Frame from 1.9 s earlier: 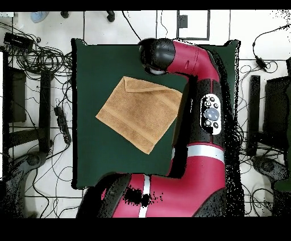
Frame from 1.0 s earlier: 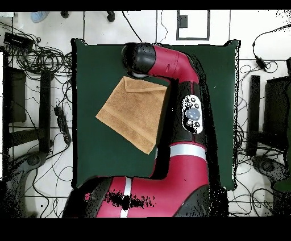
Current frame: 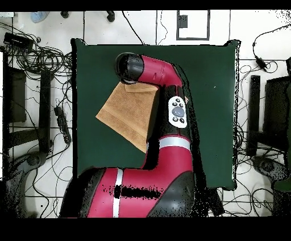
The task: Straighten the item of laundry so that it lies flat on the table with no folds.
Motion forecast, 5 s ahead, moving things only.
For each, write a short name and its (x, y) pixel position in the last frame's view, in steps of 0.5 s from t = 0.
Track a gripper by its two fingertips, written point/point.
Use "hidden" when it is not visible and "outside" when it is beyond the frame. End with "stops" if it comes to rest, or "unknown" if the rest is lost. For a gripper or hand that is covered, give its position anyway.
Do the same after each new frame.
gripper: (127, 67)/(136, 67) (128, 76)/(137, 76) (128, 83)/(137, 84) (129, 82)/(137, 83) (138, 76)/(147, 77) (141, 77)/(150, 78) (140, 82)/(149, 83) (138, 86)/(146, 87) stops

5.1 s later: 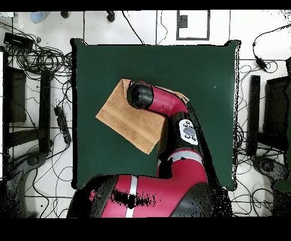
gripper: (138, 85)/(147, 86) (138, 83)/(146, 85) (143, 82)/(143, 82) (142, 83)/(142, 83) (135, 83)/(135, 83) (127, 86)/(127, 86) (129, 85)/(129, 85) (131, 91)/(131, 91) (131, 99)/(131, 99) (137, 101)/(137, 102) (133, 100)/(142, 102)

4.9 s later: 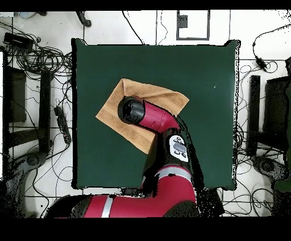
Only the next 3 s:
gripper: (133, 101)/(142, 102) (133, 100)/(142, 102) (134, 99)/(142, 101) (133, 98)/(141, 100) (133, 97)/(142, 100) (133, 97)/(141, 99) (126, 94)/(135, 96)

